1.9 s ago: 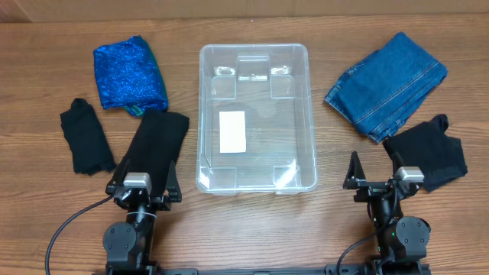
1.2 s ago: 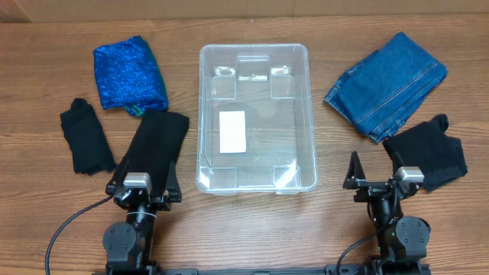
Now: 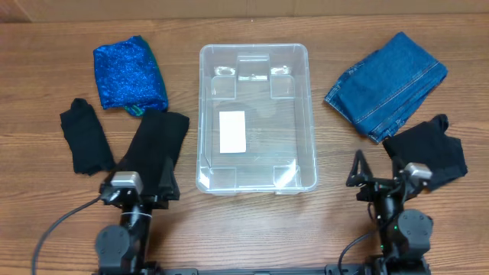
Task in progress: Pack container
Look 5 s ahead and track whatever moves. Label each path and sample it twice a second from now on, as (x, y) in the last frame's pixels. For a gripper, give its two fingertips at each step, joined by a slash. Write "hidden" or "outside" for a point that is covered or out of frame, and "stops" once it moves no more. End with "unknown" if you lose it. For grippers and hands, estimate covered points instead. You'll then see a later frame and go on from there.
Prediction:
folded blue jeans: (387, 86) (387, 86) (387, 86) (387, 86) (387, 86) (387, 86) (387, 86) (382, 85) (378, 84) (373, 80) (367, 75)
robot's left gripper: (126, 158)/(168, 157) (99, 122)/(148, 116) (108, 115)/(155, 109) (108, 116)/(155, 111) stops
robot's right gripper: (356, 155)/(392, 161) (387, 109)/(429, 125) (419, 75)/(459, 94) (424, 82)/(449, 102) (409, 90)/(431, 109) (402, 94)/(423, 112) (400, 93)/(420, 112) (385, 84)/(405, 102) (388, 91)/(395, 99) (382, 89)/(385, 94) (378, 75)/(381, 80)

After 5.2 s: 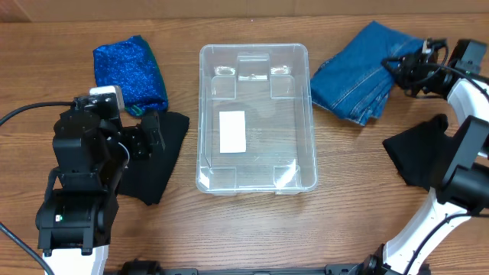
folded blue jeans: (365, 73) (377, 48) (345, 62) (266, 104) (253, 108) (251, 106) (241, 107) (250, 117) (254, 122) stops
robot's right gripper: (382, 61)/(384, 66) (406, 25)/(408, 27) (372, 54)/(374, 53) (273, 103)/(276, 101) (254, 96)/(258, 95) (256, 91)/(261, 92) (244, 91)/(247, 92) (242, 92)/(269, 99) (269, 89)/(305, 88) (277, 87)/(281, 85) (277, 104)/(280, 102)

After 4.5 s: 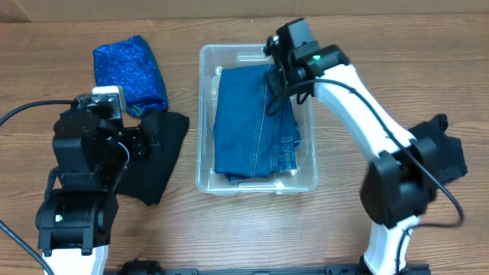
squarish black garment: (426, 154) (426, 154) (426, 154) (426, 154) (426, 154) (426, 154) (426, 154) (426, 154) (426, 154) (422, 151) (418, 147)
robot's right gripper: (276, 89)/(280, 87) (277, 104)/(281, 102) (291, 101)/(297, 98) (262, 153)/(267, 148) (268, 174)/(277, 168) (280, 81)/(324, 73) (439, 96)/(463, 130) (423, 148)/(433, 182) (433, 159)/(444, 193) (430, 161)/(440, 193) (429, 149)/(432, 171)

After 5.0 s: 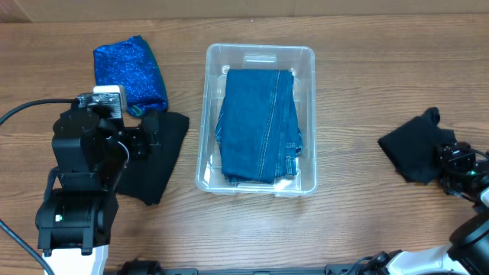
squarish black garment: (418, 147) (410, 142) (401, 132) (387, 101) (378, 95) stops
robot's right gripper: (429, 149)/(432, 171) (421, 155)/(422, 166) (405, 152)/(404, 160) (396, 58)/(400, 61) (345, 49)/(352, 50) (353, 52)/(361, 54) (368, 69)/(382, 73) (351, 97)/(388, 108) (351, 109)/(388, 110) (342, 113)/(377, 107) (339, 112)/(373, 104)

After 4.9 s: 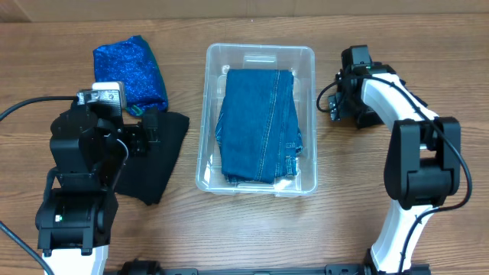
squarish black garment: (380, 95) (380, 93) (377, 94) (373, 89) (346, 29) (275, 40) (250, 51) (235, 62) (240, 74) (250, 82) (256, 85)
robot's right gripper: (339, 115)/(373, 107) (347, 99)/(375, 92) (365, 97)/(370, 96) (367, 91)/(370, 91) (350, 34)/(353, 32) (283, 38)/(286, 38) (238, 57)/(240, 58) (233, 51)/(235, 52) (243, 75)/(245, 77) (273, 70)/(286, 79) (276, 76)/(284, 76)

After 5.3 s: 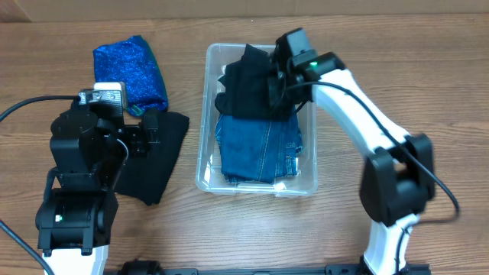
long folded black cloth: (152, 157) (152, 157) (152, 157) (152, 157) (152, 157) (152, 157) (155, 159) (157, 161) (156, 145) (186, 125) (237, 134)
robot's left gripper: (106, 110)/(155, 110) (106, 110)/(155, 110) (110, 118)/(157, 118) (112, 119)/(139, 108) (113, 130)/(136, 121) (124, 139)/(147, 132) (142, 139)/(160, 134) (160, 147)/(165, 146) (156, 140)/(161, 139) (191, 101)/(198, 106) (252, 124)/(258, 130)
robot's right gripper: (270, 102)/(276, 101) (271, 102)/(287, 99) (374, 60)/(421, 70) (400, 74)/(444, 93) (402, 76)/(447, 95) stops

